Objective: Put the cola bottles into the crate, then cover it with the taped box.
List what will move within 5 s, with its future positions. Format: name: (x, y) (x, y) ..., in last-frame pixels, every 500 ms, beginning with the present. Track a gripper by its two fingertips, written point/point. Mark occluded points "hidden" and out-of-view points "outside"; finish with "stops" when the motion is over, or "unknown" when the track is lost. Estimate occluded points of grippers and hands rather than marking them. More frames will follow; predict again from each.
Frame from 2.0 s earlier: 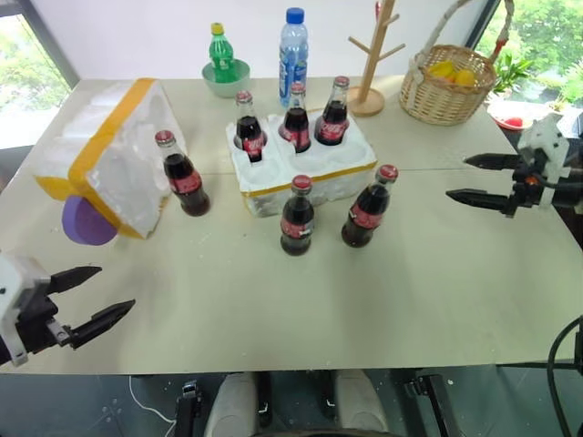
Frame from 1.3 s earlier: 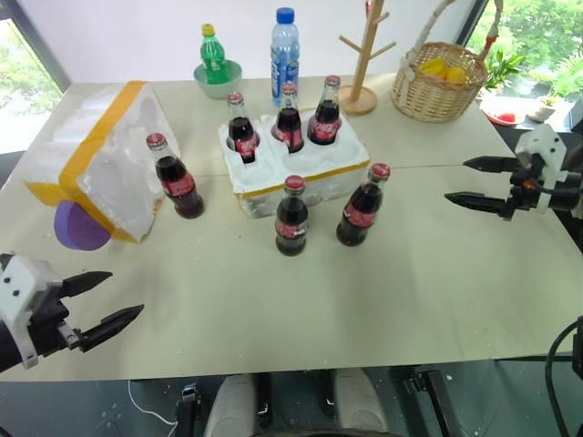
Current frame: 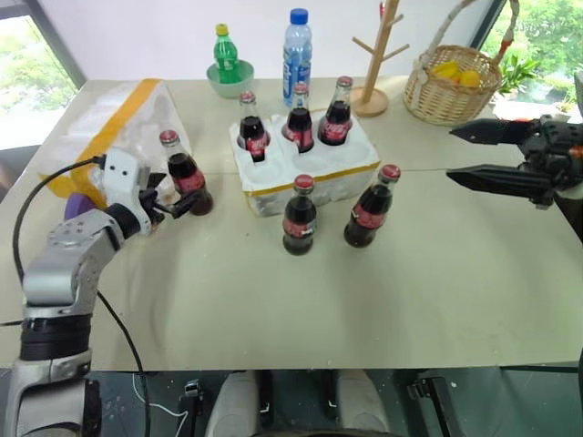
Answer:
glass cola bottle: (188, 177) (188, 182) (209, 159) (263, 123) (320, 131) (316, 147) (320, 147) stops
glass cola bottle: (300, 218) (300, 218) (302, 218) (304, 218) (306, 218) (303, 217) (306, 217) (307, 216) (303, 215) (291, 204) (266, 115)
left gripper: (167, 174)/(201, 192) (182, 170)/(210, 186) (214, 149)/(238, 171) (270, 121)/(291, 141) (326, 135)/(342, 154) (318, 128)/(332, 160) (247, 168)/(245, 209) (270, 188)/(270, 226) (290, 193)/(294, 226) (294, 189)/(303, 218) (272, 108)/(285, 132)
right gripper: (449, 132)/(445, 174) (448, 116)/(443, 159) (446, 118)/(439, 158) (450, 123)/(437, 162) (457, 130)/(436, 168) (455, 124)/(432, 162) (447, 119)/(427, 156) (447, 119)/(427, 155) (450, 117)/(430, 154) (453, 117)/(432, 153) (447, 121)/(427, 156)

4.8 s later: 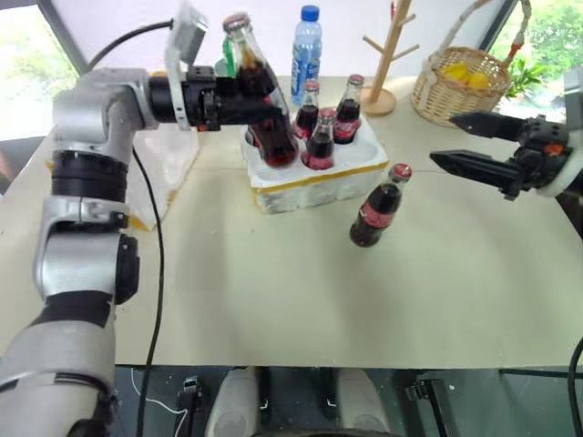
glass cola bottle: (262, 96) (271, 144) (270, 155) (272, 155) (271, 156) (270, 156) (268, 155) (266, 155) (264, 155) stops
glass cola bottle: (379, 208) (382, 209) (379, 208) (379, 208) (379, 208) (386, 206) (383, 189) (370, 164) (357, 139) (353, 137) (352, 137)
white foam box with yellow tape: (123, 150) (125, 148) (122, 149) (125, 150) (126, 151) (124, 151) (122, 151) (120, 152) (118, 152) (113, 154) (111, 154)
left gripper: (268, 87)/(283, 111) (278, 139)/(288, 163) (265, 128)/(284, 158) (247, 158)/(249, 195) (245, 164)/(244, 206) (248, 159)/(250, 201) (244, 151)/(249, 193) (239, 141)/(247, 183) (234, 130)/(246, 173) (176, 156)/(188, 192) (128, 193)/(136, 218)
right gripper: (448, 119)/(429, 156) (445, 123)/(424, 157) (466, 133)/(443, 165) (433, 189)/(407, 212) (396, 204)/(370, 222) (384, 200)/(359, 214) (387, 179)/(359, 193) (387, 143)/(356, 160) (387, 106)/(353, 127) (412, 87)/(385, 116) (403, 90)/(383, 125)

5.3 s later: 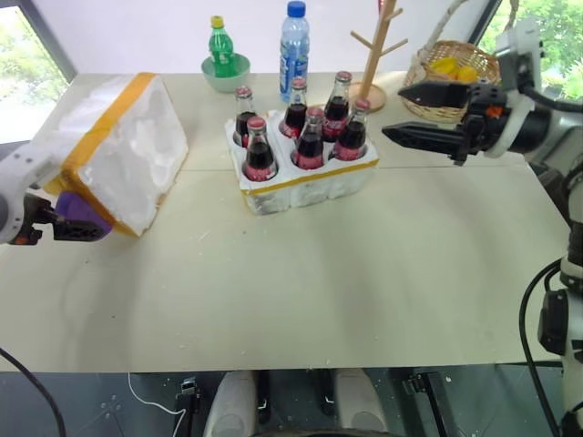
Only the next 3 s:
white foam box with yellow tape: (110, 155) (117, 151) (200, 96) (309, 39) (319, 100) (312, 119) (303, 119)
left gripper: (98, 215)/(106, 233) (97, 206)/(105, 217) (152, 137)/(157, 147) (227, 57)/(228, 68) (223, 92)/(224, 109) (173, 92)/(182, 129) (143, 108)/(162, 147)
right gripper: (397, 92)/(382, 130) (403, 100)/(387, 136) (420, 109)/(401, 142) (441, 112)/(418, 141) (451, 109)/(425, 135) (441, 116)/(418, 140) (432, 131)/(414, 161)

